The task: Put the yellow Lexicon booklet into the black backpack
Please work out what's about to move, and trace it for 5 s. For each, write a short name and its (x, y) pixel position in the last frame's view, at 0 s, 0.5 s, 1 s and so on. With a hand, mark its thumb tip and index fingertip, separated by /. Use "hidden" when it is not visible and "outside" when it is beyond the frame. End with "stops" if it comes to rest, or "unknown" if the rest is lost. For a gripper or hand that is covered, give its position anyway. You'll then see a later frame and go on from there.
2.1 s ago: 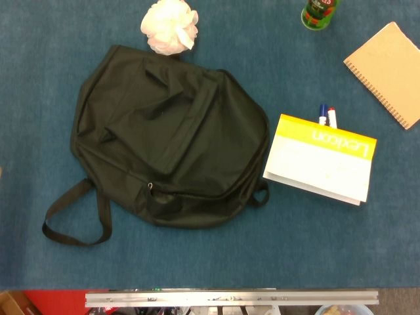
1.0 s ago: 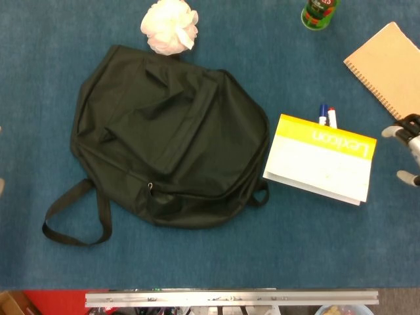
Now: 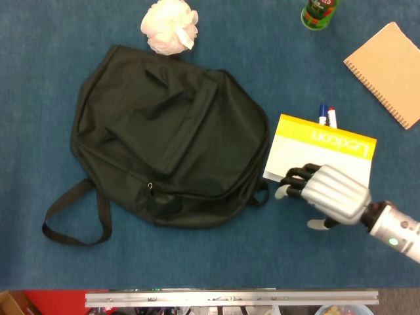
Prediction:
yellow and white Lexicon booklet: (321, 158) (325, 158) (330, 157) (332, 157) (332, 157) (332, 157) (332, 157) (327, 156) (316, 155) stops
left robot hand: outside outside outside outside outside (1, 192)/(0, 140) (2, 195)/(0, 142) (4, 197)/(1, 144) (5, 199)/(2, 146) (5, 201)/(3, 148) (1, 203)/(0, 150)
right robot hand: (308, 224)/(277, 196) (296, 222)/(264, 197) (294, 198)/(266, 169) (310, 183)/(284, 151) (339, 180)/(312, 147) (369, 171)/(340, 140) (371, 162)/(339, 131) (365, 162)/(331, 133) (354, 168)/(320, 144) (363, 156)/(329, 127) (354, 142)/(319, 114)

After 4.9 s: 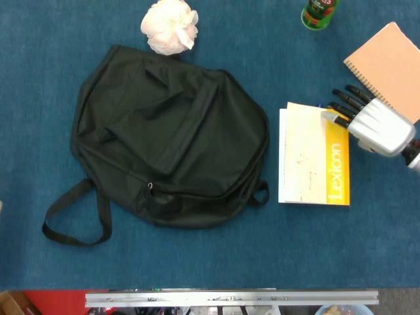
yellow and white Lexicon booklet: (314, 155) (311, 154) (303, 151) (297, 151) (295, 152) (302, 137) (316, 104) (339, 68) (366, 47) (366, 45) (368, 44)
left robot hand: (1, 203)/(0, 150) (0, 203)/(0, 150) (0, 204)/(0, 151) outside outside outside (36, 185)/(51, 133) (74, 189)/(100, 143) (132, 198)/(169, 162) (176, 202)/(219, 168) (199, 202)/(244, 165)
right robot hand: (358, 142)/(322, 114) (343, 138)/(310, 112) (333, 132)/(303, 110) (320, 131)/(299, 116) (317, 129)/(305, 120) (331, 120)/(323, 109) (356, 100)/(352, 88) (390, 77)/(388, 63) (419, 62)/(419, 48) (419, 60)/(418, 46) (419, 58)/(417, 45)

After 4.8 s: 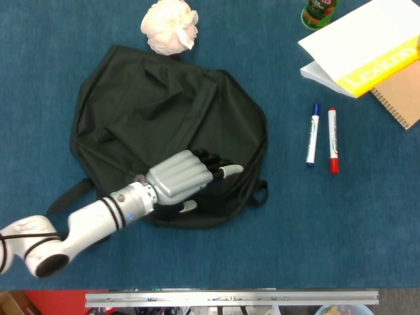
yellow and white Lexicon booklet: (366, 43) (371, 45) (375, 46) (378, 46) (382, 46) (376, 54) (348, 86) (308, 133) (271, 159) (241, 158) (215, 149)
left robot hand: (195, 203)/(241, 169) (206, 199)/(249, 160) (212, 197)/(250, 157) (217, 197)/(247, 163) (227, 188)/(245, 170) (225, 162)/(228, 156) (212, 135)/(211, 128) (202, 122)/(199, 114) (196, 113)/(191, 105) (187, 109)/(182, 101) (181, 105)/(175, 96)
right robot hand: (419, 58)/(417, 45) outside outside outside outside outside outside (364, 134)/(359, 121) (322, 151)/(315, 140) (286, 145)/(279, 137) (257, 136)/(249, 127)

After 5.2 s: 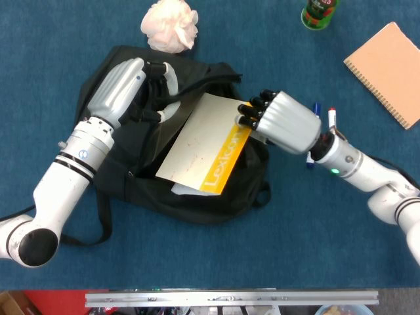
yellow and white Lexicon booklet: (207, 144) (190, 133) (174, 127) (170, 128) (180, 138) (185, 136) (179, 132) (178, 135) (180, 140) (184, 139) hidden
left robot hand: (179, 103)/(174, 94) (176, 98)/(171, 88) (174, 93)/(169, 83) (173, 93)/(167, 82) (171, 95)/(166, 84) (170, 99)/(164, 88) (170, 101)/(165, 90) (167, 101)/(162, 90) (164, 102)/(161, 89) (168, 115)/(170, 93) (177, 146)/(194, 96)
right robot hand: (247, 132)/(238, 123) (229, 121)/(219, 111) (211, 117)/(201, 105) (205, 120)/(195, 109) (210, 134)/(200, 125) (218, 132)/(208, 123) (213, 128)/(203, 119) (212, 130)/(198, 118) (221, 139)/(191, 112) (253, 148)/(217, 106) (321, 145)/(290, 95)

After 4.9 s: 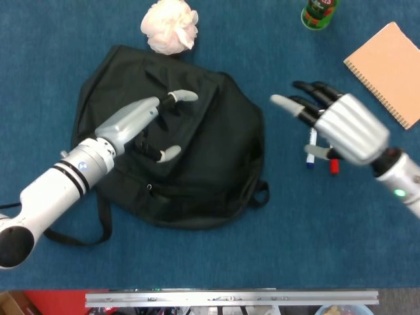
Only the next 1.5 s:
left robot hand: (179, 148)/(196, 98) (154, 133)/(169, 86) (71, 109)/(77, 74) (28, 135)/(31, 107)
right robot hand: (306, 148)/(272, 98) (366, 136)/(344, 87) outside outside

